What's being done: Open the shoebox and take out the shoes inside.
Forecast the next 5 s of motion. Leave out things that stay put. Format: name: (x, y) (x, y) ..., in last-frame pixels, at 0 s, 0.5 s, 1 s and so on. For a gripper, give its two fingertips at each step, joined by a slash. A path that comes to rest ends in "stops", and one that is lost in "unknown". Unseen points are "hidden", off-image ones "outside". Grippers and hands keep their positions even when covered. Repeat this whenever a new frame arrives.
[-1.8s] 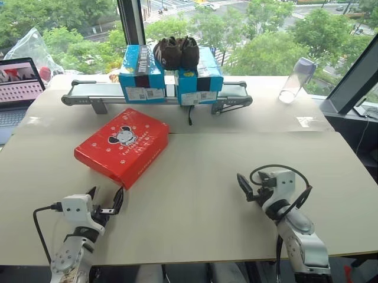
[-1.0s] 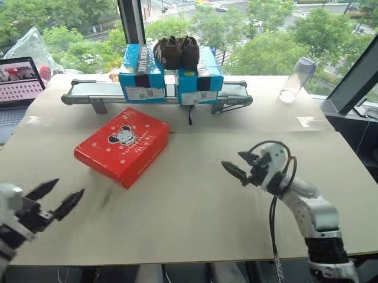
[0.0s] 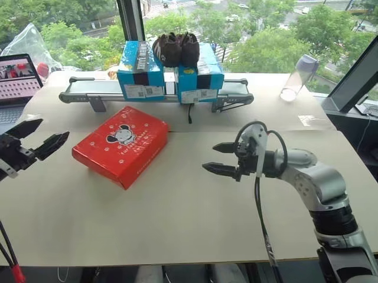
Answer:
red shoebox: (121, 147) (121, 147) (121, 147) (121, 147) (121, 147) (137, 148) (163, 155) (179, 164) (183, 168) (187, 173) (187, 173)
left gripper: (43, 119)/(70, 132) (50, 119)/(71, 131) (56, 119)/(72, 129) (70, 127)/(78, 133) (83, 133)/(87, 136) (106, 140)/(107, 143) (134, 155)/(135, 158) (145, 162)/(147, 168) (134, 158)/(141, 171) (123, 154)/(135, 175) (118, 148)/(123, 179)
right gripper: (202, 166)/(212, 147) (203, 159)/(209, 148) (203, 153)/(206, 150) (194, 153)/(195, 151) (180, 158)/(182, 156) (176, 165)/(178, 164) (192, 170)/(193, 168) (212, 176)/(214, 172) (231, 177)/(238, 169) (251, 177)/(261, 165) (247, 184)/(256, 169)

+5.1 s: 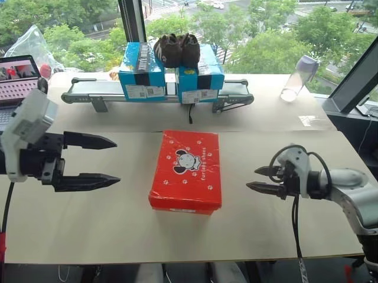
red shoebox: (187, 173) (187, 173) (177, 171) (167, 161) (143, 158) (149, 169) (150, 172) (150, 172) (150, 172) (150, 172) (151, 168)
left gripper: (117, 146)/(120, 179) (124, 146)/(127, 182) (108, 139)/(114, 171) (88, 135)/(96, 174) (81, 127)/(89, 181) (107, 140)/(112, 183) (112, 142)/(115, 177) (110, 144)/(114, 178) (115, 140)/(119, 175) (119, 142)/(125, 177) (113, 149)/(116, 184)
right gripper: (246, 185)/(254, 172) (223, 177)/(224, 175) (206, 169)/(207, 166) (178, 136)/(179, 134) (138, 132)/(140, 130) (174, 134)/(178, 127) (172, 161)/(178, 141) (169, 164)/(172, 138) (182, 179)/(165, 154) (182, 192)/(162, 172) (175, 186)/(165, 175)

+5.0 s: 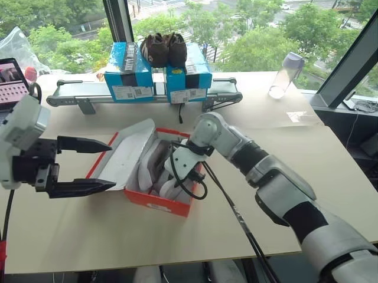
gray shoe with white sole: (177, 173) (187, 144) (198, 116) (259, 122) (274, 144) (270, 153) stops
gray shoe with white sole: (154, 165) (156, 165) (158, 165) (158, 165) (158, 165) (158, 165) (158, 165) (158, 165) (158, 165) (165, 154) (182, 128)
left gripper: (113, 149)/(116, 184) (121, 147)/(123, 182) (130, 146)/(130, 180) (140, 144)/(138, 176) (143, 143)/(140, 175) (141, 142)/(139, 174) (138, 140)/(136, 173) (124, 143)/(127, 174) (121, 141)/(127, 172) (124, 140)/(130, 171) (131, 140)/(136, 170)
right gripper: (175, 186)/(165, 175) (186, 155)/(179, 145) (197, 124)/(193, 116) (246, 121)/(245, 116) (261, 140)/(260, 135) (245, 140)/(248, 123) (216, 117)/(230, 90) (182, 150)/(178, 121) (164, 165)/(157, 144) (167, 160)/(163, 146) (192, 137)/(190, 127)

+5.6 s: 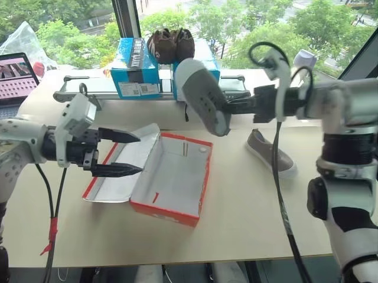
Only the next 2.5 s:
gray shoe with white sole: (203, 97) (230, 141) (249, 170) stops
left gripper: (141, 140)/(144, 170) (145, 144)/(146, 172) (144, 143)/(147, 171) (121, 125)/(130, 147) (64, 104)/(93, 102) (79, 188)/(110, 184)
right gripper: (221, 108)/(223, 104) (244, 149)/(246, 146) (260, 168)/(261, 165) (266, 136)/(272, 134) (274, 125)/(299, 127) (266, 170)/(292, 172)

